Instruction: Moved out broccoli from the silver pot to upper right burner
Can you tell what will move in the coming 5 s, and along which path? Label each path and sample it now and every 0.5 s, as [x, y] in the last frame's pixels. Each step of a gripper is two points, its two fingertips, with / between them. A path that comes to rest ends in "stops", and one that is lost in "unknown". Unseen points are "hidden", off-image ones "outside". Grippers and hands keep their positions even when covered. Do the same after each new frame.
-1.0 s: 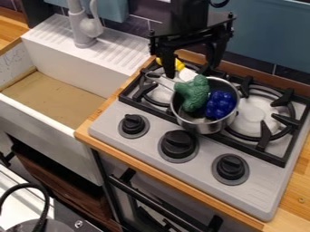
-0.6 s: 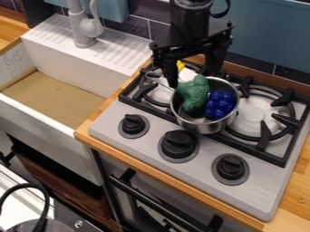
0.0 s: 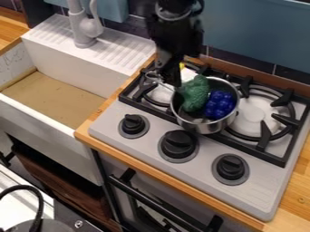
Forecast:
green toy broccoli: [193, 92] [193, 92] [193, 92] [193, 93] [193, 95] [194, 89] [198, 68] [217, 64] [244, 72] [268, 85] [267, 89]
black robot gripper: [177, 87]/[170, 75] [183, 98]/[178, 77] [178, 104]/[176, 84] [177, 106]/[178, 88] [178, 106]/[180, 92] [178, 95]/[182, 86] [185, 72]/[188, 64] [204, 71]/[206, 62] [230, 81]/[229, 71] [251, 94]/[249, 84] [251, 95]/[247, 86]

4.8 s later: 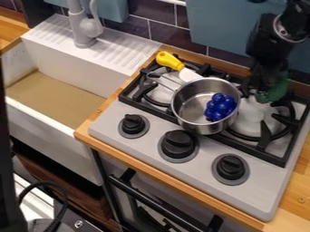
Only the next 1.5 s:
green toy broccoli: [268, 86] [264, 93] [261, 100] [260, 103]
black robot gripper: [251, 93]/[248, 86] [249, 97]/[246, 87] [252, 100]/[247, 89] [255, 98]/[249, 87]

